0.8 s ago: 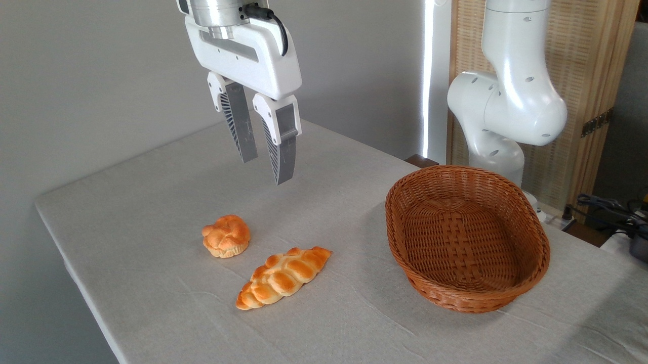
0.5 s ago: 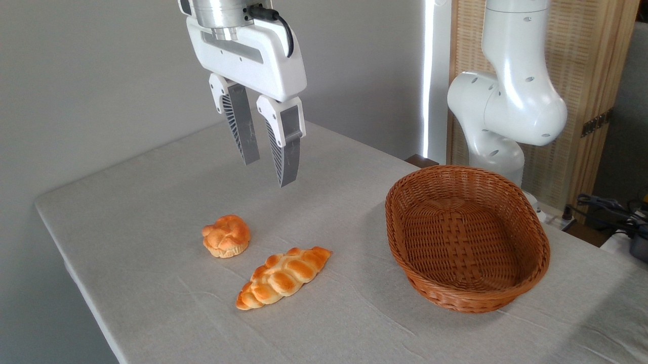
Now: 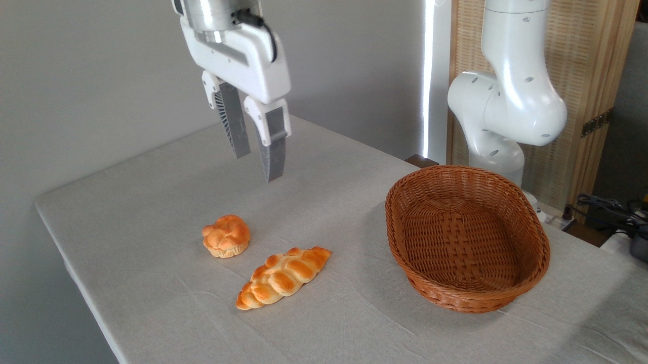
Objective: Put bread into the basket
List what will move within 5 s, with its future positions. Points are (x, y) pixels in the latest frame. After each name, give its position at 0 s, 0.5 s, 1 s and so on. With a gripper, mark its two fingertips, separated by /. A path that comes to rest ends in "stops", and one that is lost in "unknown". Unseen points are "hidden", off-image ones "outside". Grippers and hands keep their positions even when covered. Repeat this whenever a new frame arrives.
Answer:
round orange bread roll: (227, 237) (227, 237) (227, 237) (226, 236) (225, 235) (252, 226) (319, 206) (387, 185) (419, 182) (426, 189) (426, 194)
robot gripper: (243, 156)/(274, 179) (228, 187)/(249, 210) (220, 212)/(234, 233) (222, 222)/(234, 241) (224, 228)/(232, 240) (255, 223)/(258, 228) (322, 202)/(325, 207) (389, 180)/(391, 185) (421, 178)/(423, 183) (428, 184)/(430, 193) (421, 178)/(424, 195)

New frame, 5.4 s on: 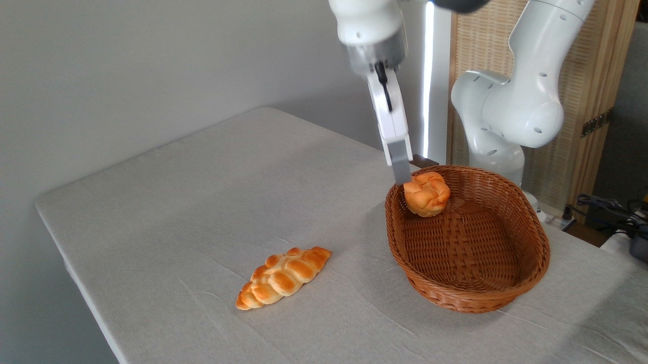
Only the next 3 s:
robot gripper: (402, 165)/(403, 183) (335, 151)/(340, 169) (278, 150)/(295, 173) (242, 150)/(268, 175) (239, 152)/(270, 175) (239, 154)/(273, 177) (240, 161)/(276, 183)

